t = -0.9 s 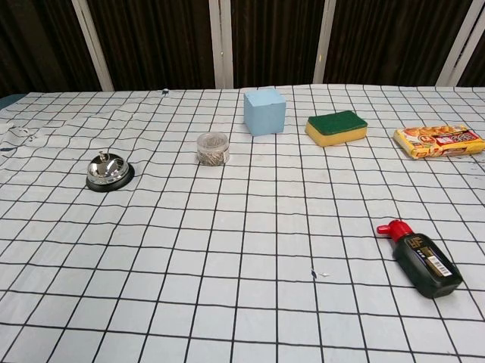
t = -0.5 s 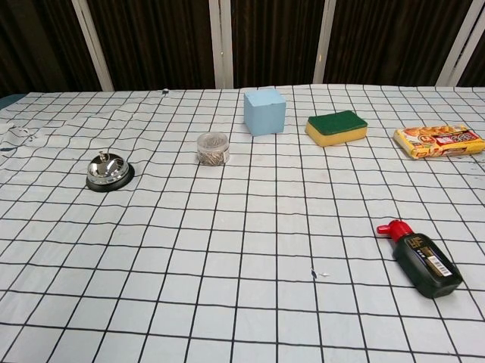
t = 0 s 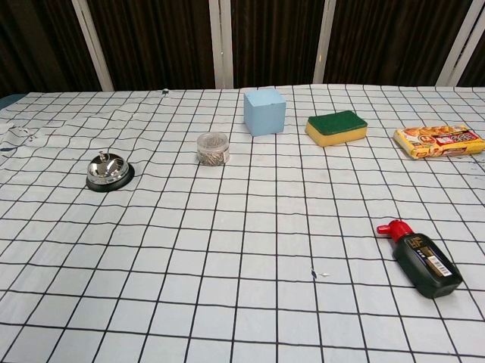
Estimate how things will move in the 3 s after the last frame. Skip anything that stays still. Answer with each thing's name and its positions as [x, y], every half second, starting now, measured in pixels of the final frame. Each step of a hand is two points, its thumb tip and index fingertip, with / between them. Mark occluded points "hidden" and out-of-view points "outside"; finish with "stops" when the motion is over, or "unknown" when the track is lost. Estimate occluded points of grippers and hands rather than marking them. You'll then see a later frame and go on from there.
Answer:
robot hand: outside [0, 150]/[29, 110] [72, 173]/[103, 137] [116, 187]/[149, 154] [103, 162]/[136, 126] [81, 122]/[116, 80] outside

